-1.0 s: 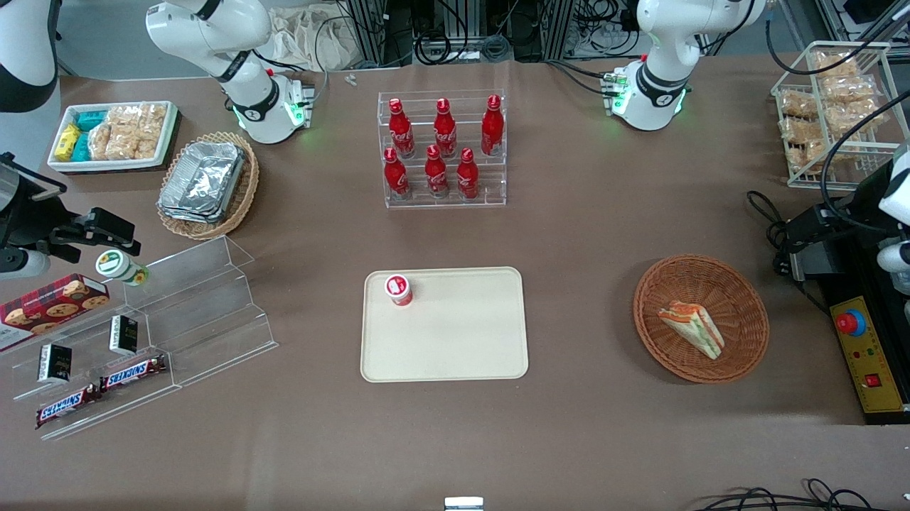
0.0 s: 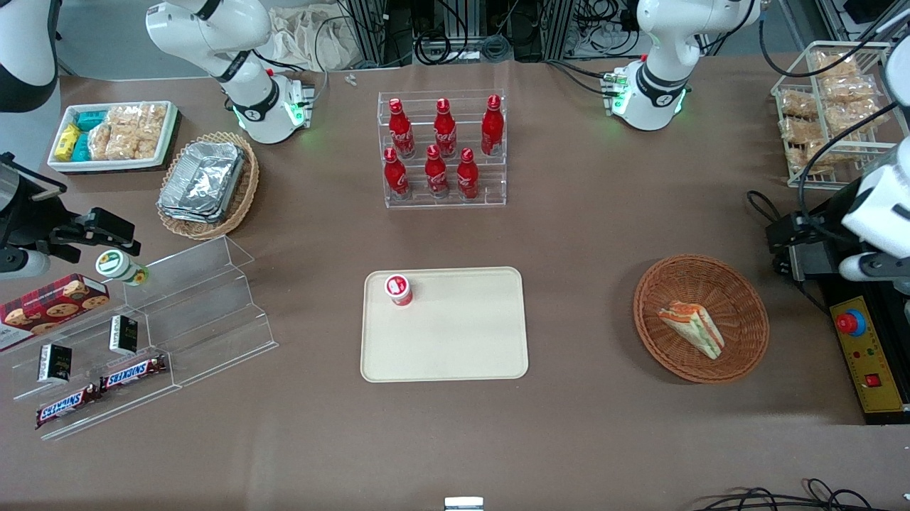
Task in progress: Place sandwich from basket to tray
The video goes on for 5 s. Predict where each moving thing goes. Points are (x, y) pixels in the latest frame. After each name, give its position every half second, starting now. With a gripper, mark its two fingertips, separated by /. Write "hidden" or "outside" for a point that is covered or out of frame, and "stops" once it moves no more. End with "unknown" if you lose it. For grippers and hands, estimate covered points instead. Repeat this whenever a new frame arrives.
wrapped triangular sandwich: (692, 328) (692, 328) (692, 328) (692, 328) (692, 328) (700, 322) (707, 316) (730, 268) (650, 254) hidden (533, 294)
gripper: (770, 251)/(830, 248) (726, 275)/(777, 274) (707, 301)/(751, 294) (703, 326)/(738, 310) (695, 339)/(721, 314) (688, 336)/(708, 315) (704, 323)/(711, 317) (740, 272)/(746, 267) (650, 257)/(658, 254) (573, 260)/(581, 258) (519, 288)/(526, 288)

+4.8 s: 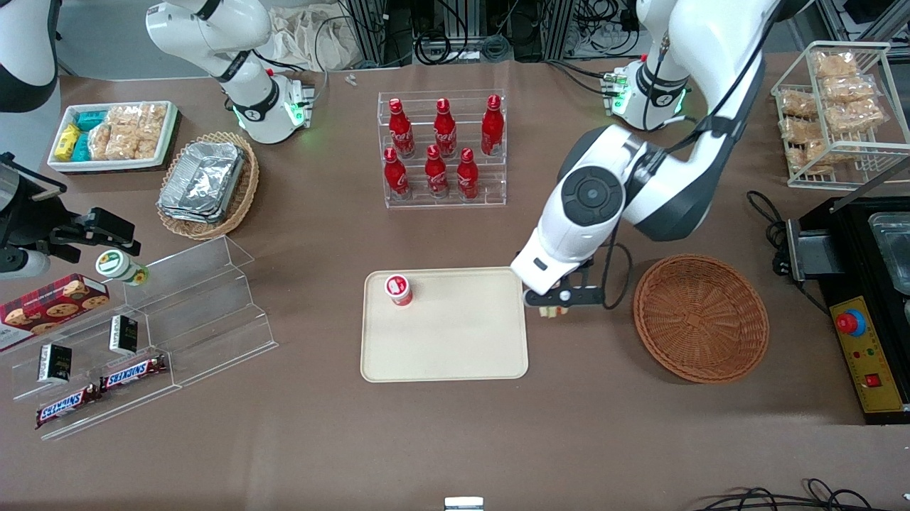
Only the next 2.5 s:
wrapped triangular sandwich: (552, 284) (507, 309) (502, 310) stops
gripper: (540, 275)/(547, 275) (499, 300)/(506, 300) (495, 306)/(502, 306) (488, 305)/(520, 307) (555, 281)/(602, 284) (667, 242)/(725, 244)

